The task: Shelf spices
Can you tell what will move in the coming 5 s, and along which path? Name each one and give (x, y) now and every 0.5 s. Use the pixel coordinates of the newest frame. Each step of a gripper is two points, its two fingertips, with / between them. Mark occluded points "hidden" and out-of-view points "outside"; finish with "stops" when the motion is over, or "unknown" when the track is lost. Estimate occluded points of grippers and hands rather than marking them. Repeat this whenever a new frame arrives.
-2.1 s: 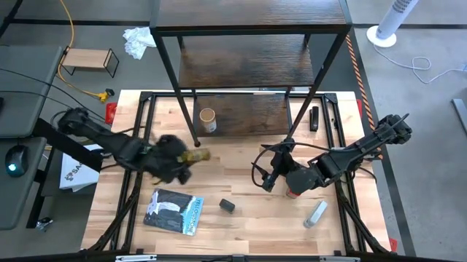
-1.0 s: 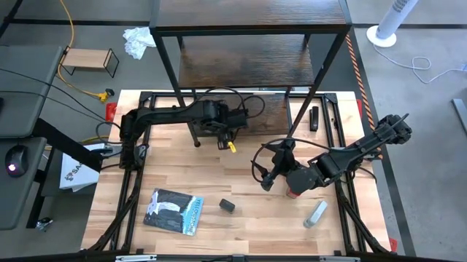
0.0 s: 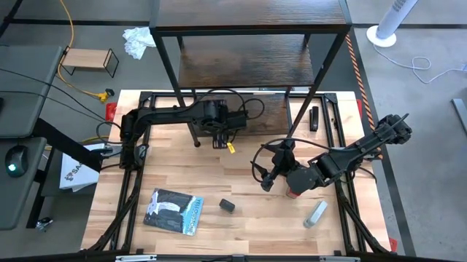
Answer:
yellow-capped spice jar: hidden hidden hidden (233, 132) (237, 133) (242, 133) (244, 135) (236, 140) (229, 146) (223, 114) (241, 119)
robot's left gripper: (222, 117)/(223, 129) (227, 110)/(227, 123) (230, 120)/(229, 131) (228, 123)/(226, 136) (242, 124)/(240, 136) (247, 126)/(245, 139) (244, 123)/(242, 136) (218, 127)/(218, 142) (192, 144)/(198, 156) (181, 158)/(185, 172) (173, 143)/(178, 156)
robot's right gripper: (251, 161)/(261, 145) (251, 161)/(261, 145) (250, 162)/(259, 147) (241, 154)/(247, 135) (242, 148)/(247, 130) (243, 140)/(250, 123) (244, 139)/(248, 128) (249, 138)/(254, 128) (229, 151)/(233, 142) (217, 112)/(224, 109) (235, 124)/(243, 121)

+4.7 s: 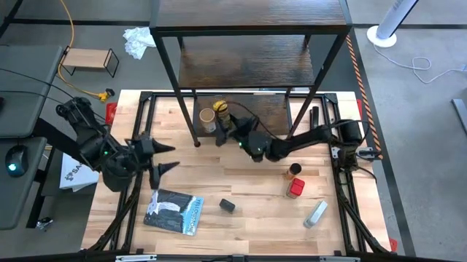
yellow-capped spice jar: (223, 114) (254, 123) (233, 114) (223, 114) (222, 114) (222, 117) stops
robot's left gripper: (176, 149)/(181, 162) (173, 143)/(178, 156) (172, 140)/(177, 153) (169, 138)/(175, 151) (169, 140)/(175, 153) (169, 140)/(175, 153) (169, 140)/(174, 153) (169, 140)/(174, 153) (169, 140)/(174, 153) (169, 140)/(175, 151) (195, 164)/(199, 174)
robot's right gripper: (218, 116)/(226, 112) (249, 125)/(256, 122) (229, 116)/(236, 110) (216, 114)/(223, 109) (217, 115)/(226, 109) (216, 118)/(225, 112) (218, 117)/(231, 109) (218, 115)/(233, 108) (216, 126)/(230, 115) (224, 148)/(231, 135) (255, 195)/(250, 180)

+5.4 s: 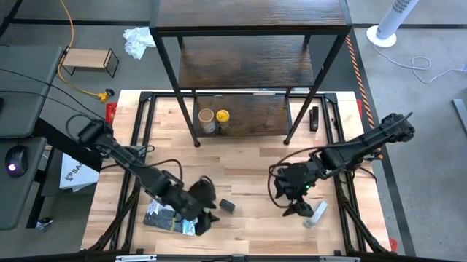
robot's left gripper: (216, 207)/(219, 218) (214, 188)/(214, 201) (203, 182)/(205, 194) (202, 181)/(205, 192) (202, 181)/(206, 192) (202, 181)/(206, 192) (202, 180)/(206, 191) stops
robot's right gripper: (284, 216)/(277, 200) (288, 219)/(285, 202) (291, 178)/(303, 166) (286, 172)/(301, 165) (287, 171)/(301, 163) (278, 177)/(292, 171) (274, 179)/(287, 172) (265, 175)/(272, 170) (252, 129)/(259, 123) (240, 127)/(246, 121) (243, 124)/(254, 114)

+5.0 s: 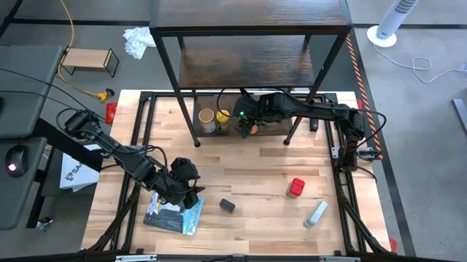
orange spice bottle with black cap: (252, 124) (252, 124) (252, 124) (252, 124) (251, 123) (250, 123) (249, 122) (244, 123) (239, 132) (235, 164) (236, 175)
robot's right gripper: (243, 124)/(254, 114) (242, 117)/(254, 106) (275, 125)/(275, 124) (279, 137)/(279, 137) (266, 130)/(266, 130) (250, 127)/(250, 127) (258, 135)/(258, 135) (256, 118)/(256, 118) (247, 116)/(247, 116) (249, 133)/(249, 133) (246, 174)/(246, 170)

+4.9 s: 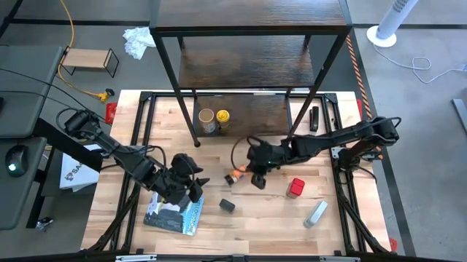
orange spice bottle with black cap: (236, 175) (236, 175) (236, 175) hidden (240, 177) hidden hidden hidden hidden hidden (248, 126)
robot's left gripper: (203, 170)/(209, 179) (203, 171)/(209, 179) (203, 169)/(210, 177) (203, 168)/(210, 175) (204, 168)/(210, 176) (203, 172)/(209, 180) (203, 173)/(209, 180) (203, 171)/(209, 179) (188, 149)/(194, 159) (179, 139)/(185, 149) (180, 138)/(187, 148)
robot's right gripper: (246, 169)/(247, 167) (237, 188)/(237, 172) (235, 188)/(232, 173) (230, 184)/(227, 172) (234, 174)/(234, 170) (229, 190)/(227, 175) (235, 195)/(232, 181) (241, 190)/(238, 181) (223, 170)/(223, 160) (241, 126)/(247, 122) (238, 121)/(245, 117)

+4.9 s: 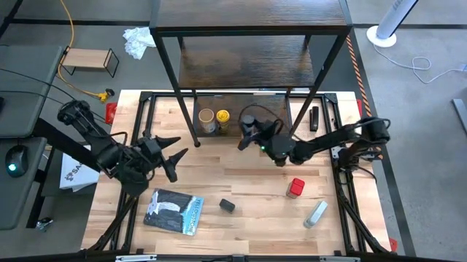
robot's left gripper: (181, 138)/(188, 148) (178, 140)/(184, 152) (177, 143)/(183, 155) (177, 142)/(183, 153) (177, 142)/(183, 153) (179, 146)/(184, 158) (193, 178)/(192, 191) (230, 200)/(228, 216) (233, 178)/(232, 194) (226, 170)/(225, 186) (207, 182)/(207, 198)
robot's right gripper: (240, 121)/(248, 116) (230, 121)/(238, 116) (236, 109)/(245, 106) (236, 112)/(247, 109) (233, 113)/(246, 109) (241, 111)/(257, 105) (271, 150)/(287, 138) (283, 174)/(295, 157) (291, 161)/(301, 143) (241, 169)/(242, 150) (282, 182)/(290, 170)

